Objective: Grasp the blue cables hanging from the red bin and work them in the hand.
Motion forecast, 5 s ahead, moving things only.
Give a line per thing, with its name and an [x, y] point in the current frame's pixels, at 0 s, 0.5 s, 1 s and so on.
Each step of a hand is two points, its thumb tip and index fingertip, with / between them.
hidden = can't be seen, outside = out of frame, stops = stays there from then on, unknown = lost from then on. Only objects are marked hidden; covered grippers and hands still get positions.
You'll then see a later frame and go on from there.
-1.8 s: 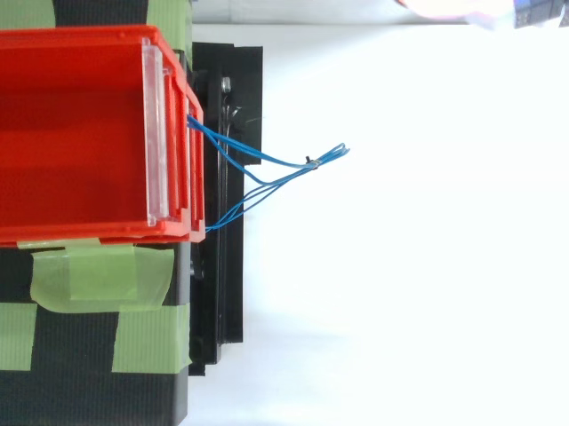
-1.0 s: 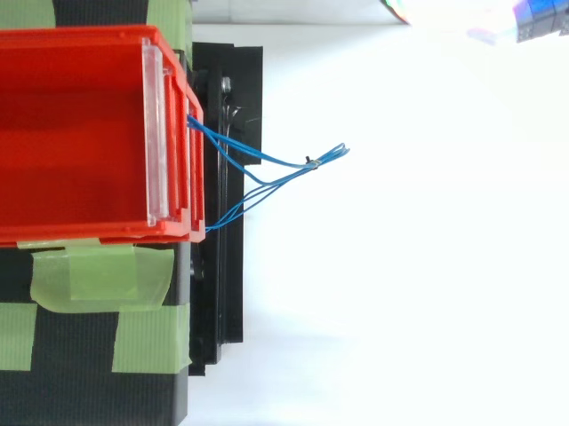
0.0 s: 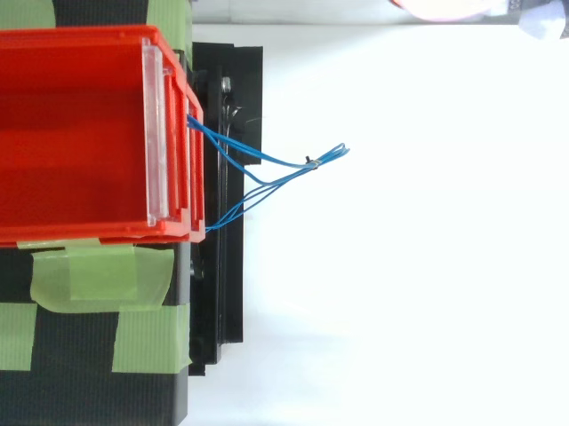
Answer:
robot hand with glowing fingertips: outside outside [567, 9]/[398, 15] [567, 96]/[405, 81] [562, 189]/[409, 150] [530, 177]/[393, 136] [483, 158]/[365, 117] [427, 128]/[331, 67] [386, 116]/[303, 39] [366, 154]/[278, 72] [354, 209]/[259, 116]

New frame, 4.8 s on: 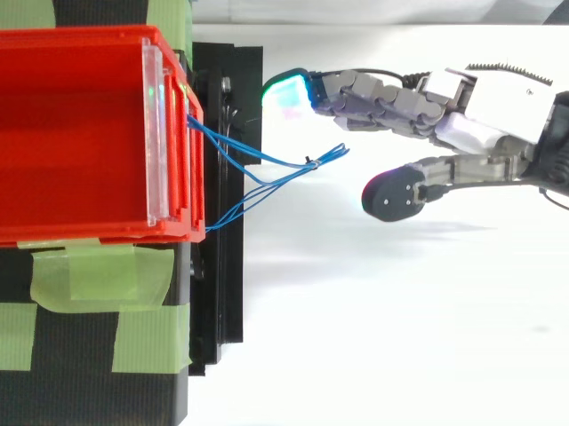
blue cable bundle: [267, 169] [266, 174] [265, 180] [281, 202] [300, 197] [300, 201] [299, 208] [298, 211] stops
robot hand with glowing fingertips: [360, 199]/[265, 106] [345, 223]/[251, 130] [331, 248]/[236, 153] [329, 254]/[242, 172] [325, 273]/[238, 195] [330, 290]/[241, 214] [337, 311]/[243, 234] [338, 313]/[257, 253] [338, 310]/[274, 272] [346, 324]/[272, 274] [347, 328]/[285, 281]

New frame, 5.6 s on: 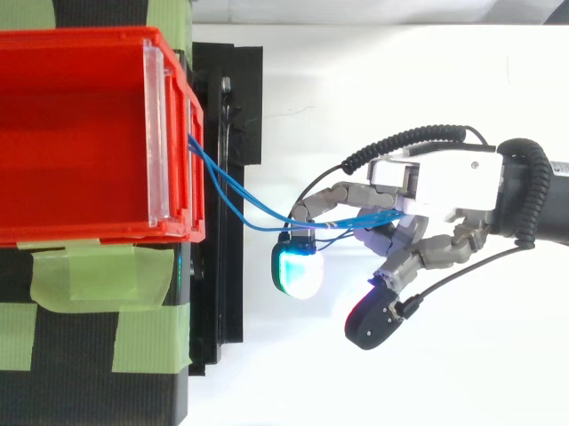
robot hand with glowing fingertips: [347, 335]/[300, 297] [347, 336]/[298, 299] [347, 336]/[298, 300] [347, 336]/[296, 298] [347, 336]/[294, 298] [345, 335]/[293, 298] [340, 332]/[293, 297] [336, 328]/[296, 297] [337, 325]/[302, 295] [340, 325]/[306, 294] [343, 327]/[309, 297]

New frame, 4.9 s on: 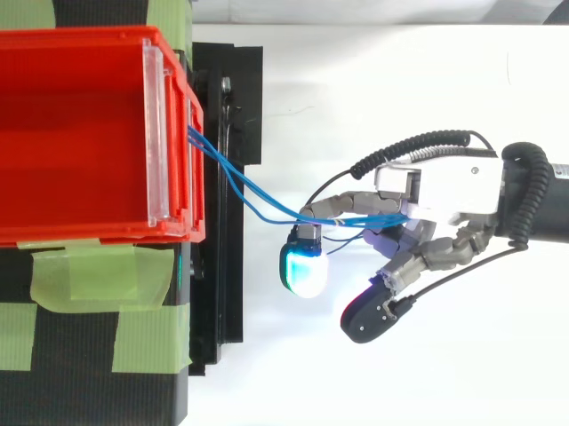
blue cable bundle: [300, 215] [306, 220] [326, 198] [371, 154] [376, 151] [381, 142] [387, 133] [387, 131] [382, 126] stops
robot hand with glowing fingertips: [341, 328]/[308, 297] [350, 325]/[314, 294] [383, 293]/[341, 263] [458, 244]/[399, 211] [475, 233]/[401, 195] [483, 204]/[405, 165] [490, 175]/[410, 134] [479, 161]/[405, 121] [457, 151]/[404, 115] [437, 150]/[408, 123] [431, 153]/[405, 124]

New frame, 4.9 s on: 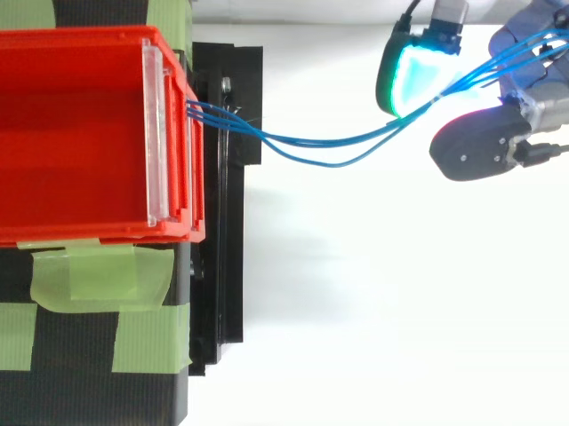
blue cable bundle: [379, 124] [380, 131] [380, 116] [373, 97] [373, 98] [366, 85] [370, 95] [375, 104] [378, 113] [380, 120] [379, 123]
robot hand with glowing fingertips: [429, 149]/[403, 121] [443, 170]/[412, 137] [437, 141]/[407, 114] [406, 123]/[380, 98] [407, 124]/[368, 80] [380, 83]/[370, 73] [378, 103]/[372, 88] [376, 122]/[374, 103] [375, 141]/[376, 117] [379, 150]/[374, 126] [378, 154]/[366, 124]

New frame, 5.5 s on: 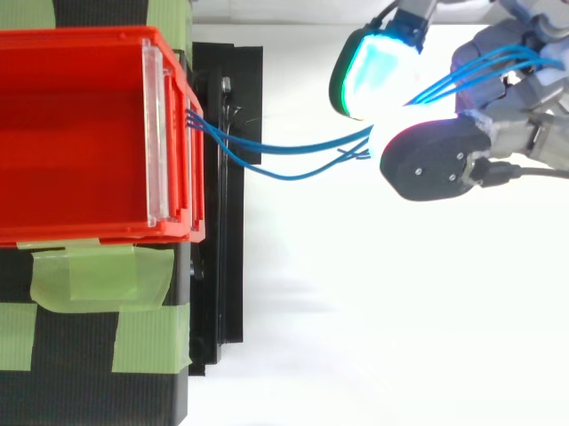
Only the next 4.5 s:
blue cable bundle: [377, 126] [366, 138] [370, 151] [370, 156] [370, 159] [369, 161] [367, 159] [365, 157] [365, 158] [363, 163]
robot hand with glowing fingertips: [376, 159]/[358, 122] [349, 168]/[351, 146] [370, 190]/[349, 156] [360, 191]/[345, 163] [358, 199]/[345, 167] [351, 198]/[343, 170] [347, 195]/[339, 169] [343, 191]/[336, 167] [339, 193]/[333, 168] [337, 198]/[334, 172]

